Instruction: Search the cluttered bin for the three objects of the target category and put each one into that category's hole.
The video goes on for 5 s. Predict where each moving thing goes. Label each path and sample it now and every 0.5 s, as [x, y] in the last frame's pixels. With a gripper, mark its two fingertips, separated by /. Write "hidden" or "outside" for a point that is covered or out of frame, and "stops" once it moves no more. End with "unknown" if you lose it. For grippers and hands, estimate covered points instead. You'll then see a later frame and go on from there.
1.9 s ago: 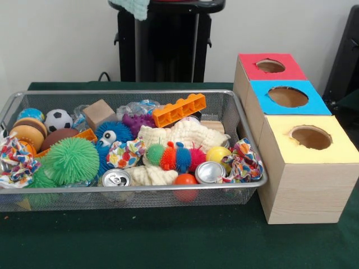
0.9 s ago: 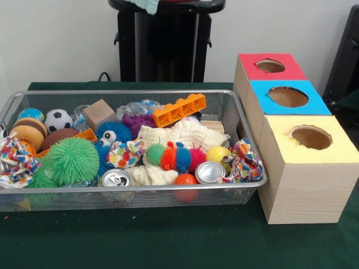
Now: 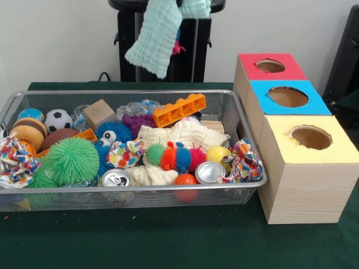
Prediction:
mint green cloth: [165, 32] [179, 53] [179, 53] [173, 53] [176, 48] [184, 57] [190, 65] [196, 83] [194, 94] [183, 99] [166, 100]
multicolored spiky caterpillar toy: [173, 32] [185, 55] [186, 55] [179, 55] [182, 50] [190, 61] [197, 72] hidden hidden [188, 104] [186, 93]
long orange building block: [179, 110] [179, 110] [179, 110] [179, 110] [179, 110] [179, 110] [179, 110] [179, 111] [177, 113] [173, 114] [171, 114]
gripper: [178, 3]/[179, 3] [190, 34]/[190, 34] [191, 34]/[191, 34] [185, 35]/[186, 35] [186, 28]/[187, 28] [197, 35]/[197, 35] [206, 54]/[206, 54] [218, 79]/[218, 80] [217, 98]/[218, 98] [203, 100]/[203, 101] [176, 100]/[177, 101]

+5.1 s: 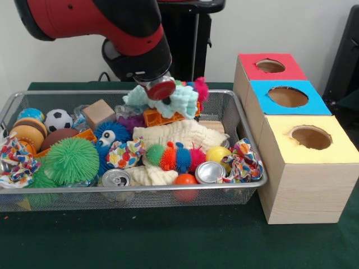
mint green cloth: [163, 100] [157, 101] [155, 110] [157, 119] [153, 124] [147, 124] [142, 124] [145, 123] [156, 120] [164, 114] [164, 111]
multicolored spiky caterpillar toy: [185, 91] [172, 96] [167, 100] [173, 120] [172, 130] [166, 131] [161, 132] [166, 130] [175, 126] [180, 123] [181, 120]
long orange building block: [171, 114] [174, 113] [176, 113] [178, 112] [180, 112] [180, 112] [180, 112] [183, 110] [186, 108] [185, 106] [184, 105]
multicolored spiky caterpillar toy: [176, 157] [176, 157] [176, 157] [177, 162] [175, 165] [172, 165] [169, 163] [172, 162] [175, 160] stops
gripper: [169, 100]/[169, 100] [163, 102]/[163, 103] [163, 120]/[163, 120] [159, 143]/[159, 144] [155, 160]/[155, 161] [150, 160]/[150, 161] [139, 158]/[139, 158] [143, 155]/[143, 156] [163, 136]/[163, 136] [180, 114]/[180, 114] [179, 104]/[180, 105]

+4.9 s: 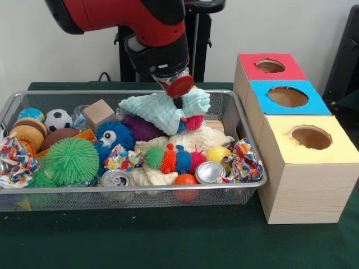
mint green cloth: [165, 110] [163, 112] [163, 118] [162, 121] [161, 123] [161, 126] [165, 128] [167, 129] [165, 136] [164, 138] [163, 139]
multicolored spiky caterpillar toy: [181, 120] [180, 122] [180, 125] [178, 126] [176, 127] [177, 128] [180, 129] [181, 129] [181, 132] [180, 133] [174, 131]
multicolored spiky caterpillar toy: [176, 160] [176, 160] [176, 160] [176, 160] [176, 161] [177, 166] [181, 168] [183, 170] [181, 172] stops
gripper: [180, 105]/[180, 105] [179, 108]/[179, 108] [178, 120]/[178, 120] [174, 129]/[174, 130] [166, 139]/[167, 139] [162, 144]/[169, 160] [171, 150]/[180, 167] [175, 152]/[184, 169] [170, 160]/[177, 178] [168, 154]/[176, 173] [173, 165]/[181, 185]

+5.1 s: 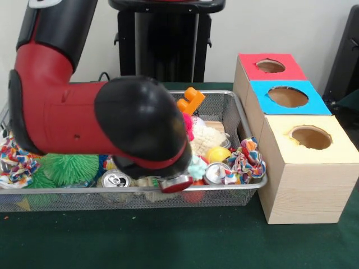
mint green cloth: [163, 140] [162, 141] [156, 141] [150, 136] [150, 133] stops
multicolored spiky caterpillar toy: [181, 173] [179, 173] [173, 170] [159, 167] [167, 169] [171, 174] stops
gripper: [176, 165]/[183, 185] [202, 167]/[204, 188] [202, 173]/[201, 192] [188, 161]/[182, 179] [185, 145]/[176, 162] [211, 124]/[201, 139] [223, 103]/[213, 117] [221, 87]/[210, 101] [223, 81]/[212, 95] [225, 81]/[214, 94] [220, 85]/[208, 98]

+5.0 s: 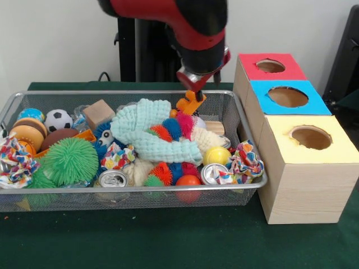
long orange building block: [185, 109] [177, 111] [176, 112] [177, 114] [176, 116] [176, 116] [176, 116] [176, 116] [177, 113] [180, 109] [182, 108]
gripper: [218, 86]/[206, 99] [190, 99]/[177, 111] [189, 101]/[176, 113] [190, 104]/[177, 116] [190, 107]/[177, 119] [189, 107]/[176, 120] [189, 107]/[176, 120] [189, 107]/[176, 119] [189, 101]/[176, 113] [173, 90]/[160, 102] [159, 84]/[145, 96]

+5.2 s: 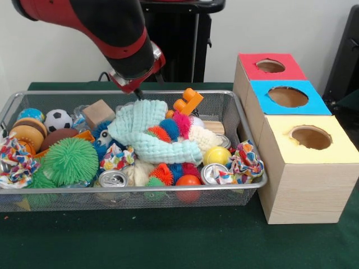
mint green cloth: [150, 133] [151, 134] [153, 139] [153, 139] [155, 141] [155, 140] [154, 138] [154, 133] [149, 127] [138, 122] [132, 119]
multicolored spiky caterpillar toy: [168, 129] [168, 129] [169, 129] [169, 130] [170, 130] [170, 130] [170, 130] [176, 134] [184, 140] [188, 145] [188, 145]
long orange building block: [182, 108] [182, 108] [182, 109] [182, 109] [181, 109] [181, 109] [181, 109] [188, 108] [190, 108] [187, 109] [185, 110]
gripper: [157, 87]/[143, 100] [153, 106]/[139, 118] [154, 122]/[140, 133] [155, 123]/[141, 134] [150, 131]/[143, 137] [146, 136]/[146, 136] [150, 124]/[150, 124] [158, 105]/[158, 105] [142, 97]/[142, 97] [119, 87]/[119, 87] [103, 88]/[102, 89]

